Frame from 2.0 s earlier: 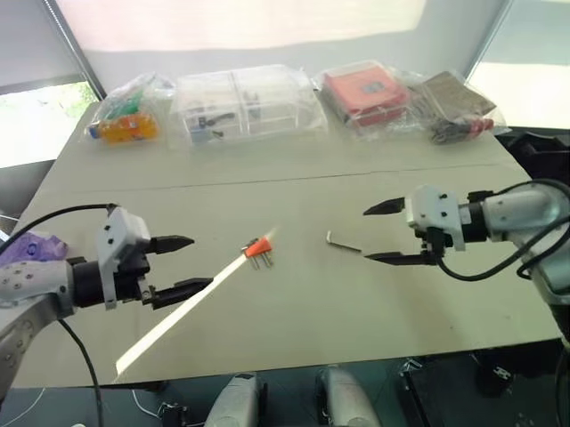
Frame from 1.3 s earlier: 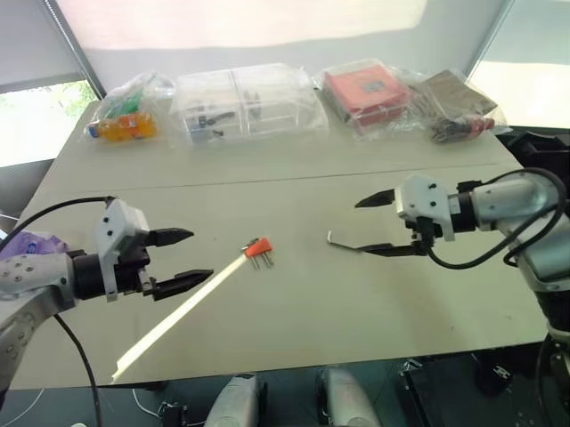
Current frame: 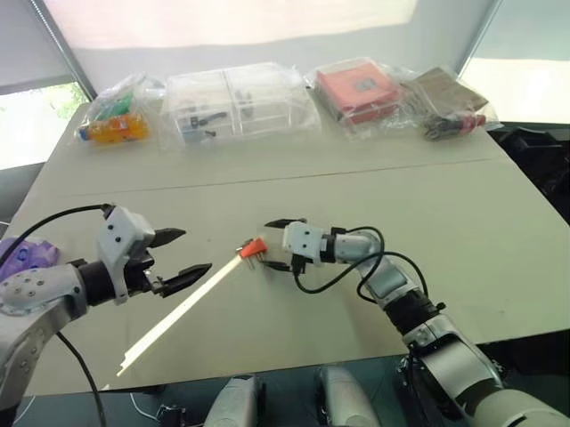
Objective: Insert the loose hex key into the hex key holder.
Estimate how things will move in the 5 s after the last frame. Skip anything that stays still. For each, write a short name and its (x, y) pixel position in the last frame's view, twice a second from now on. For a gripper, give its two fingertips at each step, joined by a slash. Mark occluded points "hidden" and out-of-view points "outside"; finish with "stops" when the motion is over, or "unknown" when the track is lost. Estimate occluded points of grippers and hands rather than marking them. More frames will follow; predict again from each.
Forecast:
orange hex key holder: (253, 250) (253, 250) (253, 250) (251, 250) (249, 251) (247, 251) (248, 219) (249, 180) (248, 160) (248, 166) (248, 169)
left gripper: (186, 232)/(212, 264) (187, 232)/(213, 264) (187, 232)/(214, 264) (186, 231)/(214, 263) (186, 229)/(214, 261) (185, 228)/(215, 260) (206, 200)/(233, 230) (233, 166)/(256, 194) (247, 145)/(272, 173) (257, 149)/(268, 162) (264, 157)/(270, 165)
right gripper: (264, 225)/(260, 262) (266, 223)/(262, 259) (268, 220)/(263, 256) (264, 224)/(260, 255) (258, 232)/(256, 255) (252, 240)/(253, 255) (255, 208)/(256, 225) (258, 168)/(261, 187) (258, 149)/(263, 166) (256, 153)/(259, 173) (256, 155)/(260, 173)

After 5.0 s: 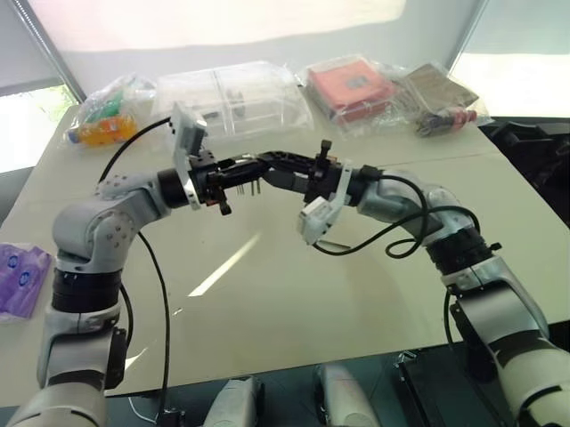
orange hex key holder: (248, 169) (246, 171) (244, 174) (245, 176) (246, 178) (254, 172) (258, 158) (259, 153) stops
L-shaped metal hex key: (331, 242) (331, 242) (331, 242) (331, 242) (331, 229) (301, 78) (272, 100) (261, 107) (265, 112) stops
left gripper: (264, 157)/(270, 165) (260, 159)/(267, 165) (259, 163)/(266, 170) (260, 165)/(267, 172) (261, 167)/(268, 174) (269, 161)/(276, 167) (272, 148)/(279, 154) (273, 143)/(280, 149) stops
right gripper: (256, 155)/(260, 173) (276, 133)/(272, 181) (327, 223)/(313, 254) (327, 230)/(314, 254) (320, 219)/(316, 224) (299, 54)/(292, 59) (270, 77)/(262, 80) (257, 83)/(249, 87) (261, 89)/(253, 92) stops

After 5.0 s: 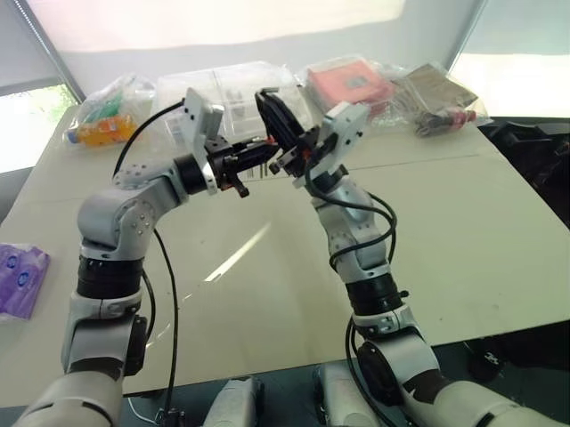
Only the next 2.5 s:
orange hex key holder: (260, 152) (256, 147) (276, 162) (320, 200) (322, 219) (310, 229)
L-shaped metal hex key: (267, 115) (268, 144) (287, 163) (329, 200) (331, 219) (319, 230)
left gripper: (273, 141)/(281, 147) (270, 136)/(277, 142) (290, 151)/(296, 156) (330, 189)/(335, 192) (334, 206)/(340, 210) (329, 213)/(337, 217)
right gripper: (263, 90)/(255, 93) (270, 109)/(257, 116) (341, 171)/(323, 182) (380, 192)/(359, 204) (384, 195)/(362, 207) (379, 195)/(357, 207)

